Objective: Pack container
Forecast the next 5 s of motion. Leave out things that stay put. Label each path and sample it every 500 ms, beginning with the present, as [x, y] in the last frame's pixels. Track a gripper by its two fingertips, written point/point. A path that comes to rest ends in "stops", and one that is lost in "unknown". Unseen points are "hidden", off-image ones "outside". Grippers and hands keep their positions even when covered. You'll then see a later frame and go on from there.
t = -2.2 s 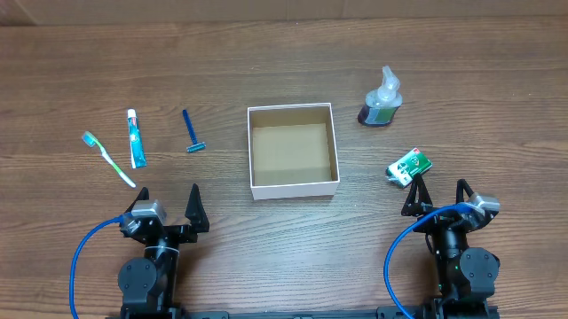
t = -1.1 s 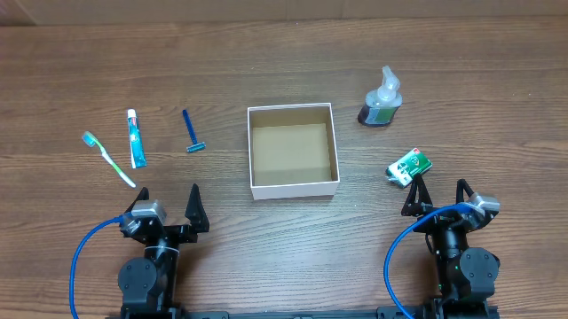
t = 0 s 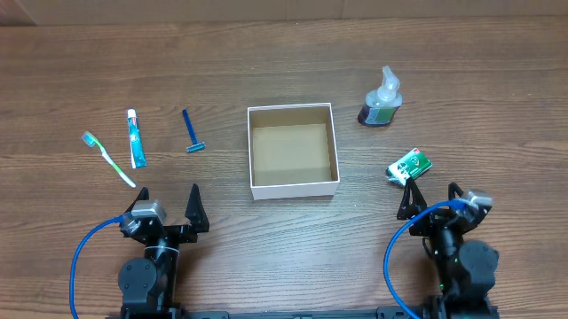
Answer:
clear soap pump bottle: [382, 101] [382, 101] [382, 101] [381, 101] [379, 101] [372, 99] [361, 99] [328, 109] [295, 118] [282, 121] [283, 121]
robot's right gripper: [410, 180]/[450, 185] [402, 126]/[444, 133] [379, 94]/[418, 91] [365, 93]/[398, 87] [380, 83]/[394, 80] [392, 70]/[399, 69] [353, 77]/[361, 75] [283, 96]/[290, 93] [281, 101]/[288, 99] [263, 100]/[284, 94] [255, 80]/[290, 69]

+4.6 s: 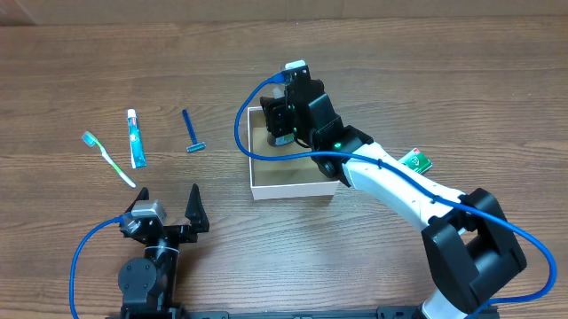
clear soap pump bottle: [281, 121] [283, 121] [283, 121] [283, 121] [278, 121] [271, 122] [263, 122] stops
white cardboard box: [293, 151] [293, 151] [293, 151] [293, 151] [290, 151] [286, 152] [280, 152] stops
robot's right gripper: [262, 100]/[284, 94] [269, 83]/[308, 74] [314, 98]/[314, 98] [307, 116]/[307, 116] [304, 122]/[304, 122] [288, 127]/[288, 127] [279, 129]/[279, 129] [293, 126]/[294, 125] [363, 114]/[403, 121] [393, 138]/[424, 166] [394, 150]/[416, 177]

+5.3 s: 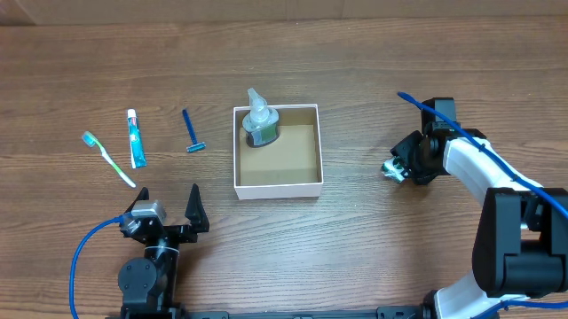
green soap packet: [406, 165] [386, 131] [331, 121] [301, 133] [299, 139] stops
robot's left gripper: [143, 185]/[190, 181] [143, 185]/[190, 181] [143, 185]/[190, 181] [143, 185]/[190, 181] [143, 185]/[190, 181] [143, 185]/[190, 181] [143, 185]/[190, 181] [143, 185]/[190, 181] [143, 185]/[190, 181] [140, 169]/[191, 167] [153, 126]/[200, 122]
robot's right gripper: [398, 156]/[411, 172] [384, 140]/[399, 151] [307, 121]/[325, 121] [291, 132]/[309, 131] [284, 128]/[309, 126] [357, 66]/[395, 76] [422, 69]/[465, 87] stops

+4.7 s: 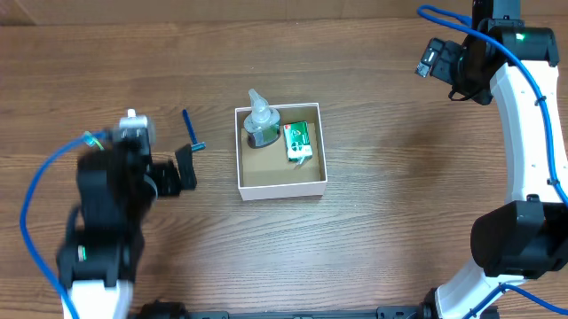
teal toothpaste tube: [136, 139] hidden hidden [136, 139] [140, 135] [151, 126] [185, 89] [262, 107] [284, 163] [285, 175] [285, 175]
robot's left gripper: [132, 141]/[185, 136] [153, 121]/[198, 114] [99, 151]/[136, 127] [103, 125]/[139, 107] [123, 129]/[145, 120] [147, 118]/[153, 116] [164, 59]/[170, 58] [292, 88]/[298, 93] [290, 139]/[295, 145] [290, 128]/[302, 145] [168, 64]/[200, 68]

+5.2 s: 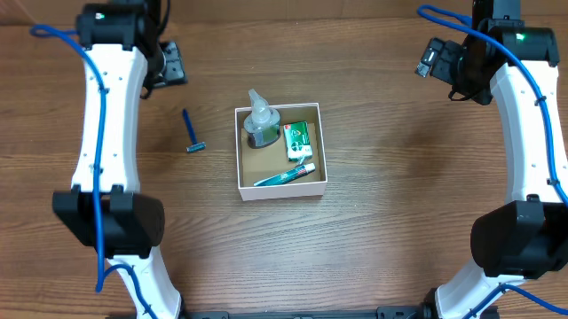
blue razor: [192, 132] [192, 132] [192, 132] [192, 130] [206, 106] [256, 98] [296, 134] [272, 164] stops
robot's left gripper: [142, 74]/[174, 66] [176, 115]/[200, 104] [184, 125]/[199, 117] [190, 124]/[191, 123] [187, 78]/[187, 78] [279, 79]/[279, 79] [307, 113]/[309, 113] [300, 120]/[323, 120] [201, 88]/[231, 83] [114, 113]/[138, 95] [117, 174]/[135, 154]

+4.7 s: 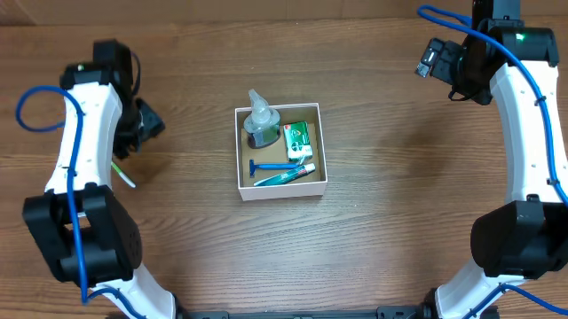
green and white toothbrush: [108, 159] [108, 159] [109, 159] [109, 137] [108, 102] [172, 107] [252, 123] [280, 137] [273, 151] [271, 156] [271, 156]
robot's left gripper: [127, 142]/[148, 124] [104, 169]/[122, 146] [111, 167]/[125, 151] [127, 165]/[128, 164] [117, 117]/[117, 116] [219, 86]/[219, 86] [265, 127]/[265, 127] [259, 143]/[275, 156] [257, 94]/[286, 103] [248, 85]/[295, 85] [229, 40]/[281, 51]

